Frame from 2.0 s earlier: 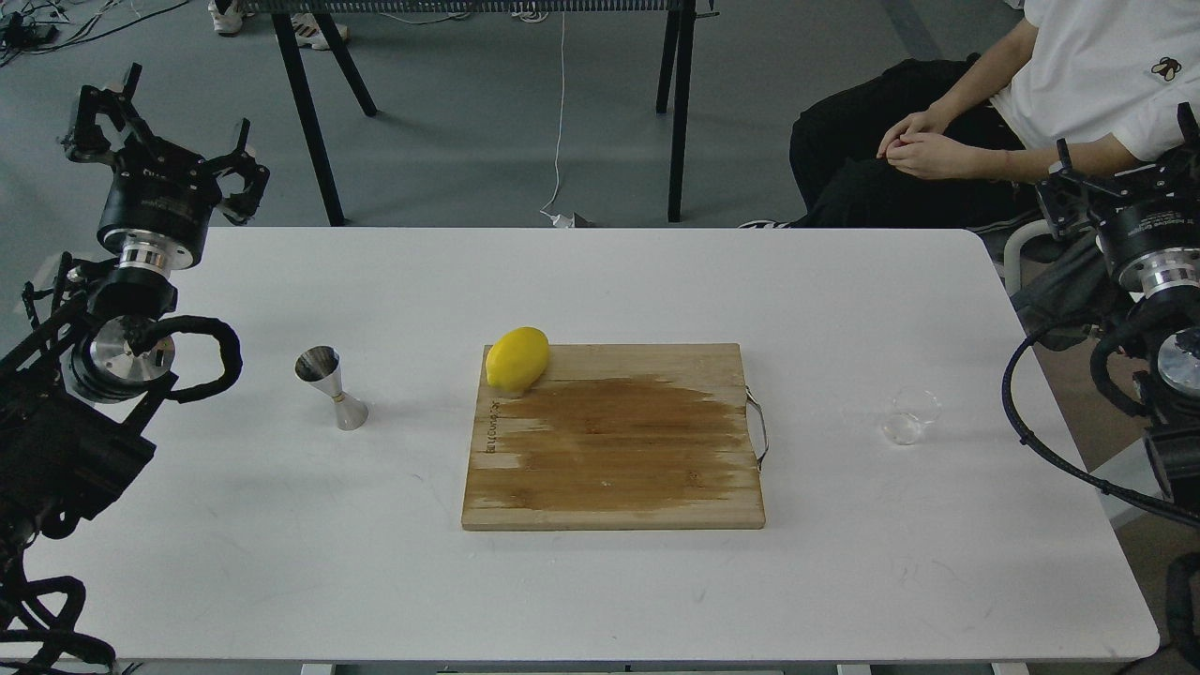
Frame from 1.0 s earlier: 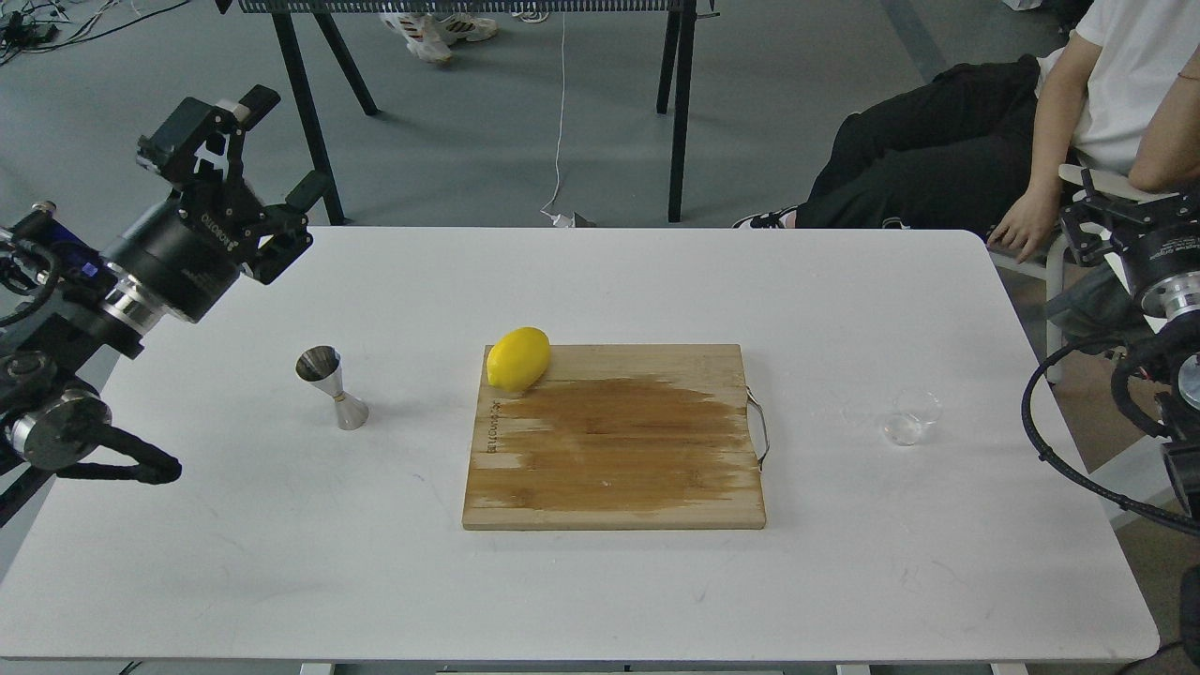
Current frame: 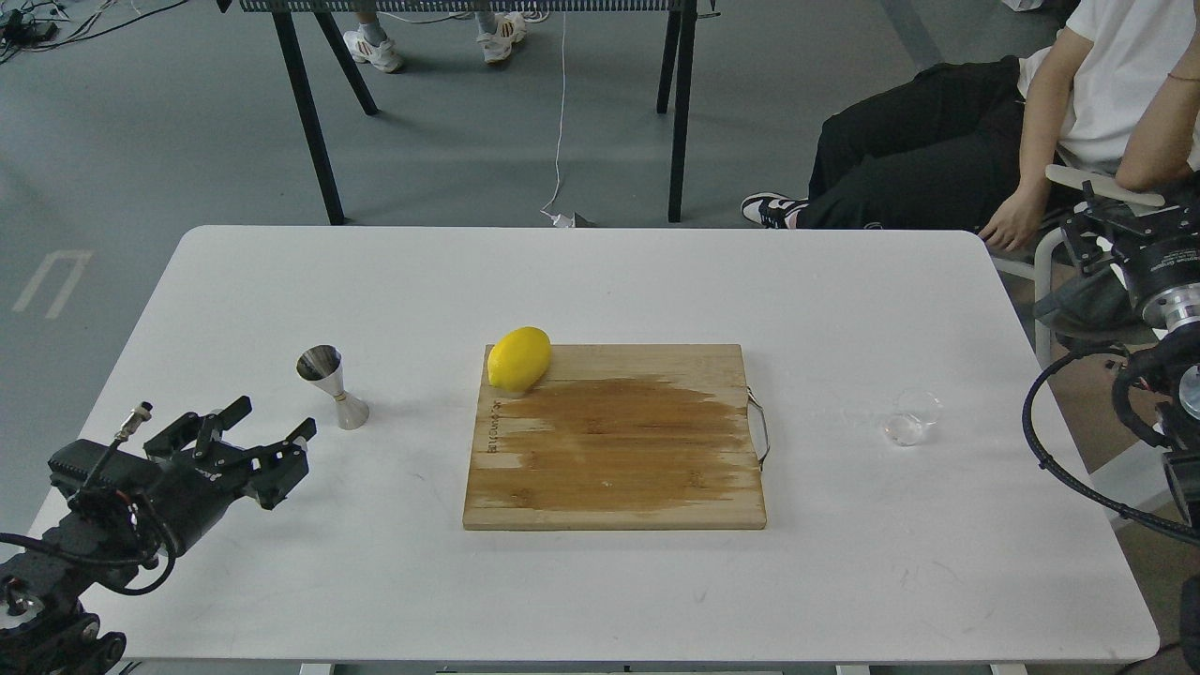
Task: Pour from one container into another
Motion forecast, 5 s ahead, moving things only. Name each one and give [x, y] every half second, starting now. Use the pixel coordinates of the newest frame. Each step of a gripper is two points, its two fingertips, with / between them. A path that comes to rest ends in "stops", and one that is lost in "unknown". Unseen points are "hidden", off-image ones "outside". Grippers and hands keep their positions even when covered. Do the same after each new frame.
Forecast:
steel jigger: [332, 388] [332, 388] [332, 388] [332, 381] [350, 316] [495, 219] [620, 318] [629, 370] [625, 391] [630, 405] [637, 402]
robot's left gripper: [316, 431]/[257, 407] [343, 410]/[287, 395] [360, 391]/[322, 382] [354, 384]/[340, 381] [355, 323]/[346, 320] [517, 228]/[509, 222] [637, 333]/[630, 326] [644, 383]/[635, 375] [646, 407]/[631, 395] [657, 420]/[625, 393] [659, 432]/[619, 399]
robot's right gripper: outside/[1097, 183] outside/[1101, 181] outside/[1106, 171] outside/[1111, 172] outside/[1121, 169] outside/[1161, 190] outside/[1166, 194] outside/[1161, 199] stops

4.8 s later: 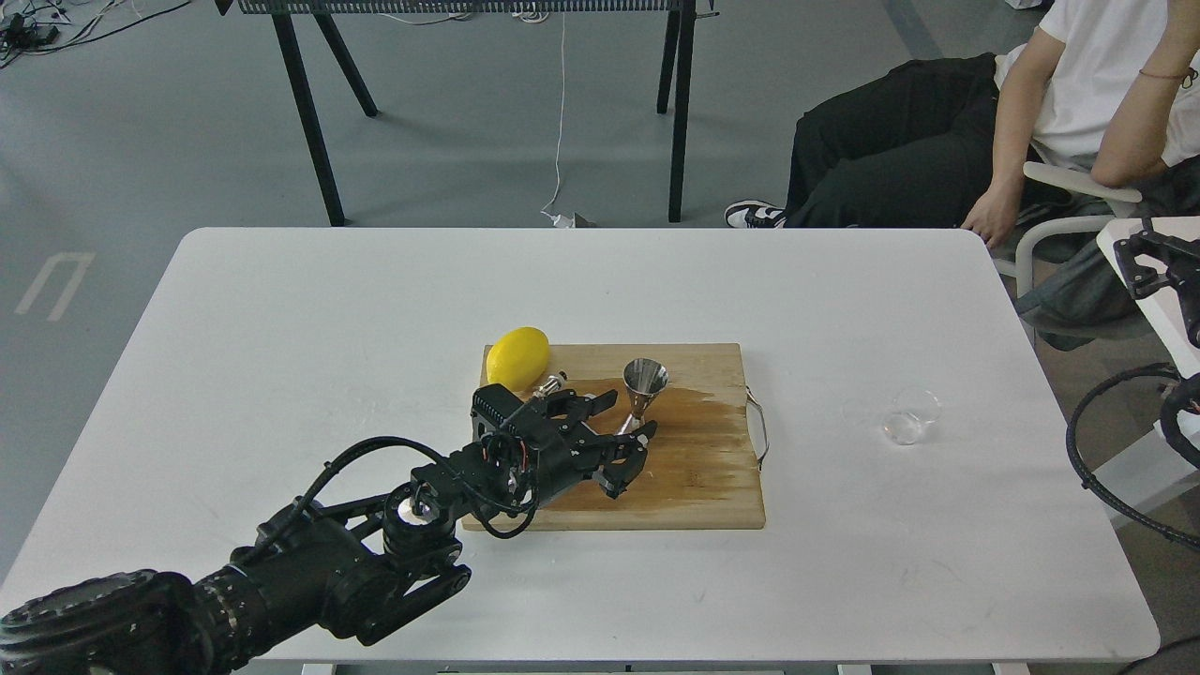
robot's left gripper: [656, 431]/[619, 400] [646, 442]/[603, 406] [557, 397]/[510, 361] [403, 204]/[382, 251] [240, 57]/[320, 124] [239, 57]/[328, 118] [232, 43]/[322, 106] [196, 39]/[289, 102] [170, 31]/[265, 94] [165, 10]/[261, 76] [168, 13]/[263, 78]
robot's right gripper: outside/[1156, 205] outside/[1159, 208] outside/[1178, 245] outside outside [1137, 351]/[1040, 373] [1021, 426]/[939, 435] [956, 414]/[883, 430] [952, 415]/[883, 426] [928, 415]/[868, 423] [938, 405]/[892, 408]

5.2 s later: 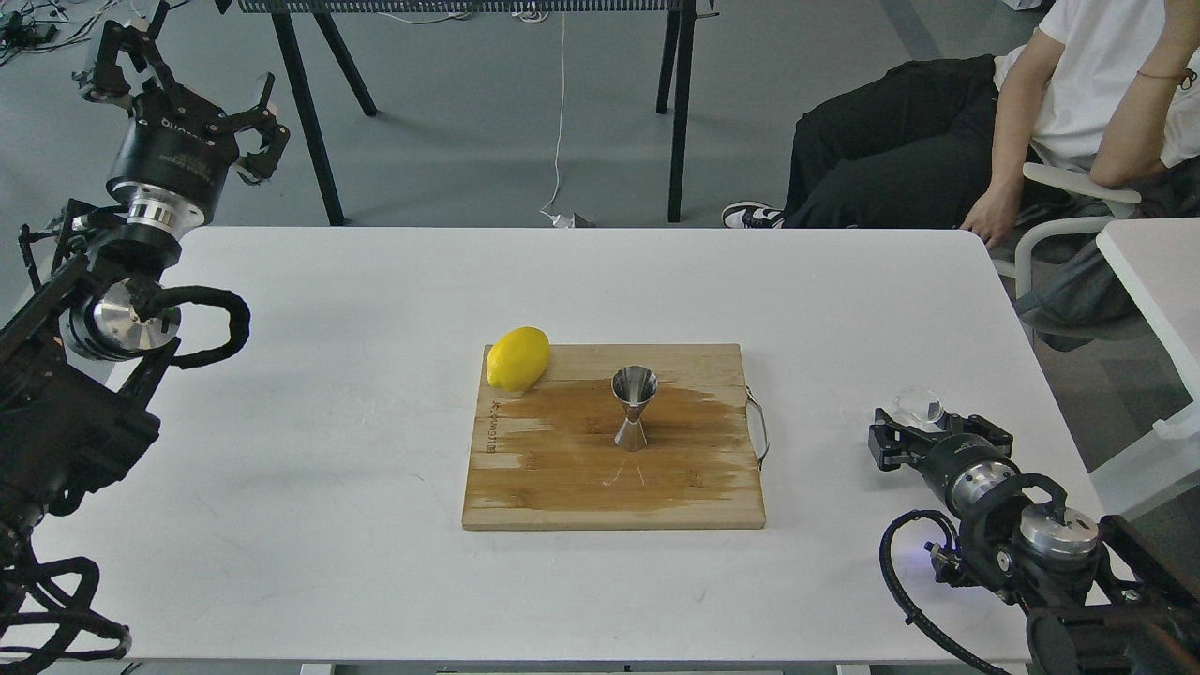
small clear glass cup: [913, 416] [906, 411] [837, 355] [736, 321] [663, 315] [654, 313] [645, 322] [640, 329] [636, 331] [636, 334] [645, 329]
robot's left gripper: [166, 12]/[262, 78] [150, 14]/[247, 80] [145, 9]/[243, 75] [133, 9]/[232, 76] [131, 11]/[229, 78] [109, 3]/[209, 72] stops
robot's right gripper: [929, 408]/[890, 411] [909, 402]/[888, 403] [839, 348]/[820, 354] [750, 302]/[734, 315] [669, 284]/[659, 302] [663, 278]/[657, 296] [652, 286]/[649, 304] [644, 294]/[643, 311] [634, 296]/[635, 312] [632, 308]/[637, 321] [642, 300]/[646, 314]

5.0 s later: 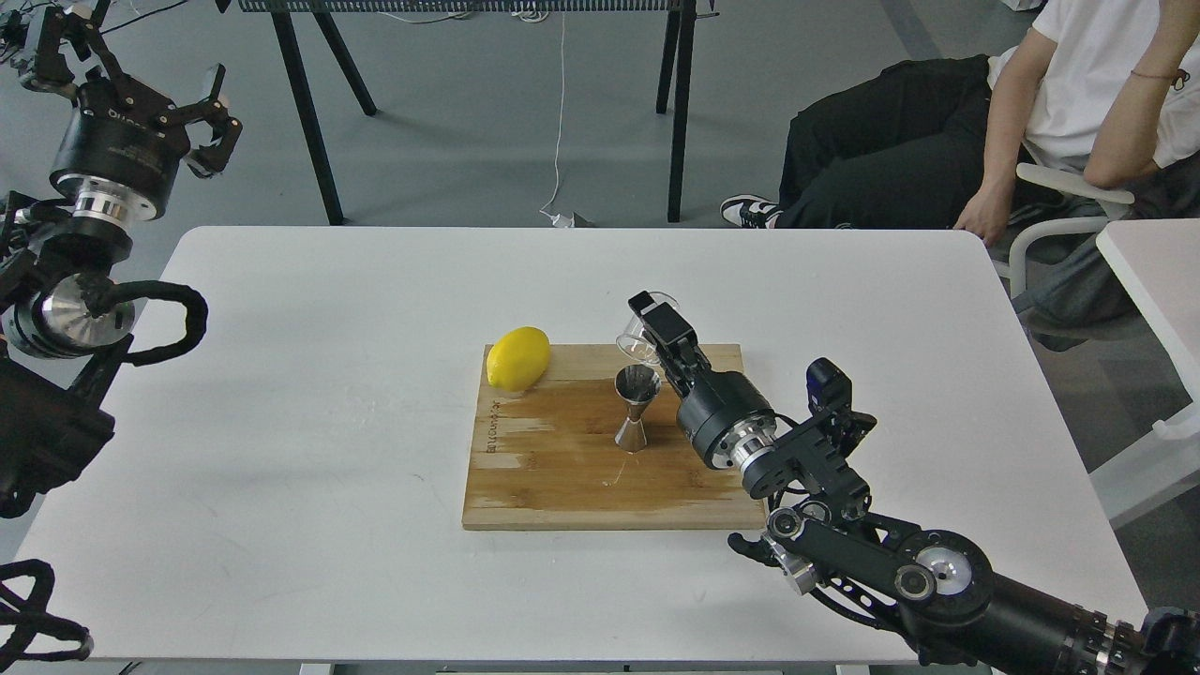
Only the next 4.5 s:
small clear glass cup: [647, 328] [651, 328] [695, 339] [812, 362] [914, 397] [903, 399] stops
robot's left gripper: [110, 0]/[211, 69] outside/[210, 68] outside/[206, 67] outside/[211, 68] [133, 10]/[231, 77] [134, 1]/[232, 69] [133, 2]/[232, 70] outside/[230, 67] outside/[230, 68] [139, 9]/[236, 77]
robot's right gripper: [642, 300]/[647, 313] [641, 303]/[647, 315] [670, 286]/[673, 301] [808, 285]/[794, 302] [925, 382]/[904, 390] [911, 383]/[883, 393] [916, 381]/[875, 396] [936, 355]/[866, 381] [980, 228]/[897, 263] [1080, 40]/[970, 81]

